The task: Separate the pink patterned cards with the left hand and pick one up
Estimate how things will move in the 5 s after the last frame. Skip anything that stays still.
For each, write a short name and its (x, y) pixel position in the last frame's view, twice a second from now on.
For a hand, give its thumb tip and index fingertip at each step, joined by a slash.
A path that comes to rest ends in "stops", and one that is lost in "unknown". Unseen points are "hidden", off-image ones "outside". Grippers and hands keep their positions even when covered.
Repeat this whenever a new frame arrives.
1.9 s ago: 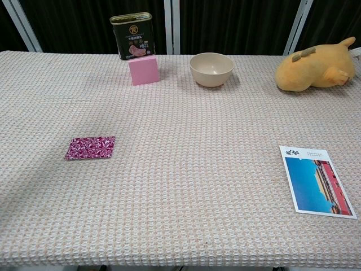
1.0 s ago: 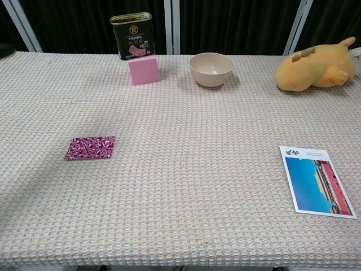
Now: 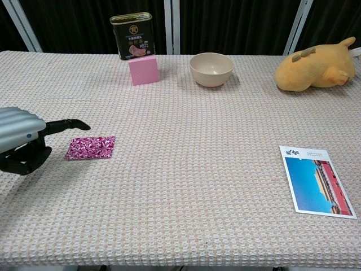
pink patterned card: (91, 147) (91, 147) (72, 139) (50, 134) (45, 134) stops
pink patterned card: (90, 148) (90, 148) (87, 147) (87, 147) (87, 147) (87, 147) (86, 147) (87, 161) (96, 178) stops
left robot hand: (50, 148)/(90, 128) (58, 160)/(96, 148) (41, 150)/(77, 139) (21, 141)/(56, 134) (14, 138)/(51, 134) (30, 142)/(68, 136) (45, 150)/(82, 142) (41, 166)/(82, 158) (42, 181)/(87, 172) (46, 148)/(72, 114) (73, 149)/(81, 116)

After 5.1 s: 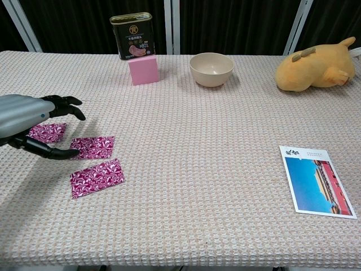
pink patterned card: (90, 148) (90, 148) (90, 148) (90, 147) (89, 146) (84, 137) (65, 124) (46, 131) (39, 131) (42, 131) (43, 132)
left robot hand: (80, 151)/(85, 120) (85, 158)/(87, 126) (87, 160)/(88, 134) (84, 160)/(88, 136) (83, 158)/(89, 134) (77, 149)/(82, 126) (58, 136)/(62, 113) (38, 141)/(42, 120) (32, 142)/(35, 121) (36, 141)/(38, 121) (37, 143)/(40, 122)

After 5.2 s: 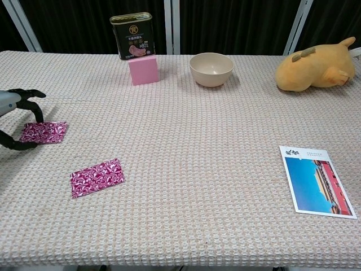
pink patterned card: (97, 178) (97, 178) (97, 178) (97, 178) (97, 178) (96, 177) (94, 174) (92, 172) (93, 172) (92, 171) (89, 170)
left robot hand: (37, 144)/(41, 123) (36, 144)/(44, 120) (45, 146)/(57, 117) (61, 167)/(72, 134) (81, 186)/(89, 147) (88, 191)/(98, 147) (84, 189)/(96, 145) (80, 187)/(94, 145) (83, 189)/(98, 152) (83, 185)/(100, 158) (79, 181)/(96, 156)

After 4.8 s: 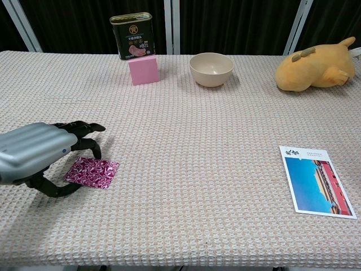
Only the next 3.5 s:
pink patterned card: (91, 173) (86, 165) (42, 134) (34, 129) (38, 130) (41, 131) stops
left robot hand: (82, 183)/(99, 159) (74, 178)/(91, 151) (33, 146)/(46, 120) (24, 141)/(37, 118) (29, 140)/(40, 119) (32, 142)/(43, 121) (30, 139)/(42, 114) (23, 129)/(39, 95)

